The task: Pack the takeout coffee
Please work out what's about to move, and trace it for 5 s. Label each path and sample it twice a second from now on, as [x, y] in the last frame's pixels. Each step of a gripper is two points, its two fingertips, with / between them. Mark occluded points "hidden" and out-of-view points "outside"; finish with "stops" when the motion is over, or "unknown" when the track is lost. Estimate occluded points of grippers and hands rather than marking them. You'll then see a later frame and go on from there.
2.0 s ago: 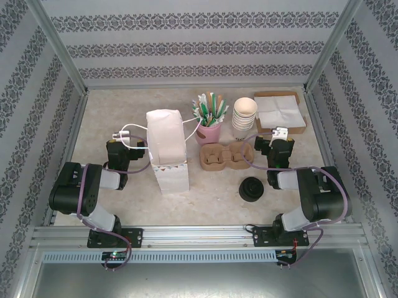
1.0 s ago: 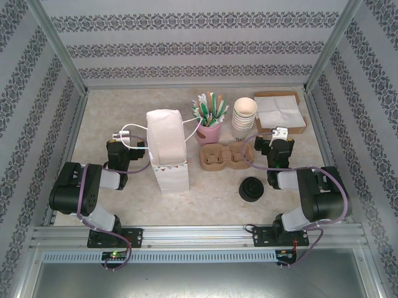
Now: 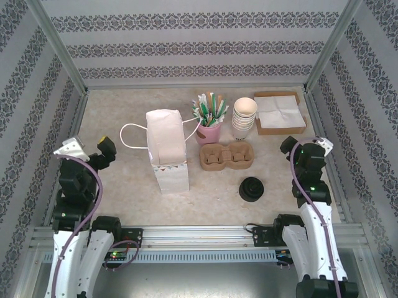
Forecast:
black paper coffee cup: [244, 112] [244, 112] [244, 112] [244, 112] [244, 112] [243, 112] [243, 111] [246, 98] [243, 110] [231, 172] [224, 178]
robot's left gripper: [81, 148]/[105, 138] [89, 137]/[110, 132] [132, 128]/[141, 129] [134, 132]/[142, 135] [135, 132]/[142, 135] stops
robot's right gripper: [292, 140]/[311, 155] [284, 127]/[293, 136] [263, 117]/[269, 122] [258, 109]/[263, 113] [256, 108]/[261, 112] [255, 109]/[257, 111] [256, 109]/[256, 109] [261, 96]/[261, 96] [261, 109]/[261, 110] [244, 167]/[245, 167] [234, 180]/[234, 180]

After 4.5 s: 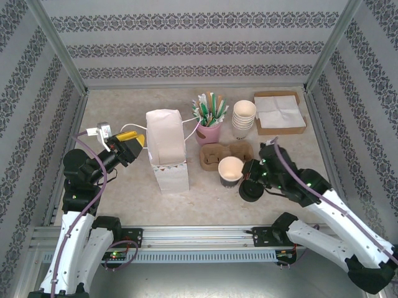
black paper coffee cup: [231, 172] [224, 178] [218, 183] [218, 183] [218, 181] [223, 181] stops
robot's right gripper: [244, 168]/[245, 168] [234, 180]/[234, 180] [231, 180]/[232, 180] [231, 178]/[231, 178] [231, 176]/[231, 176] [233, 175]/[241, 176] [252, 178]/[268, 185] [247, 183]/[264, 191] stops

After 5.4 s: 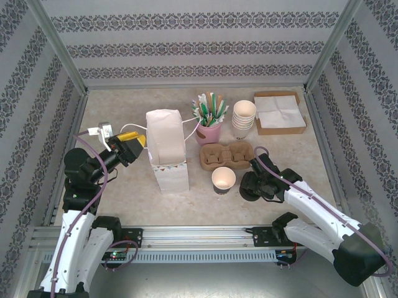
black plastic lid: [252, 188] [255, 184] [256, 184] [256, 187] [255, 189] [254, 189] [254, 189] [254, 189] [255, 186] [248, 176] [239, 171]
robot's right gripper: [247, 183]/[261, 189] [251, 181]/[265, 186] [251, 180]/[266, 186] [251, 182]/[266, 188] [249, 183]/[266, 190] [249, 184]/[266, 190] [248, 184]/[266, 191] [248, 184]/[265, 190] [249, 180]/[266, 186] [242, 170]/[259, 174] [224, 174]/[241, 173]

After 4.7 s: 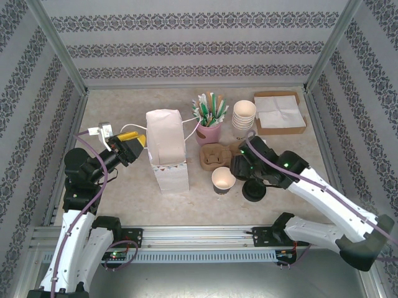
black plastic lid: [243, 169] [236, 173] [229, 176] [224, 178] stops
robot's right gripper: [236, 165]/[253, 168] [220, 176]/[237, 174] [216, 175]/[233, 174] [215, 176]/[232, 175] [215, 177]/[232, 175] [216, 177]/[233, 175] [217, 177]/[234, 176] stops

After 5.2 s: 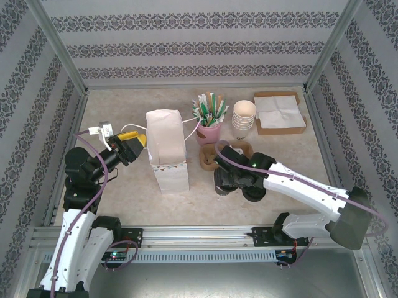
robot's right gripper: [220, 178]/[237, 178] [219, 177]/[236, 177] [217, 177]/[234, 177] [218, 177]/[235, 177] [216, 178]/[232, 178] [216, 179]/[232, 179] [216, 179]/[232, 180] [216, 177]/[233, 179] [217, 177]/[237, 179] [221, 173]/[241, 168] [231, 189]/[237, 167]

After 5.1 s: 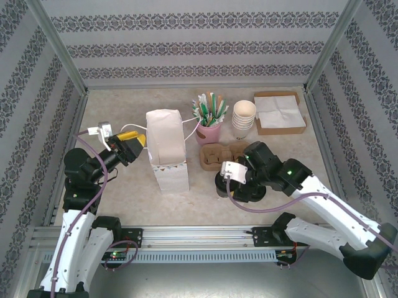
robot's right gripper: [231, 193]/[235, 169] [228, 192]/[229, 167] [227, 189]/[231, 167] [226, 190]/[229, 171] [225, 188]/[229, 173] [224, 189]/[227, 175] [223, 190]/[227, 176] [224, 188]/[228, 173] [225, 188]/[232, 169] [229, 173]/[233, 155] [230, 150]/[231, 140]

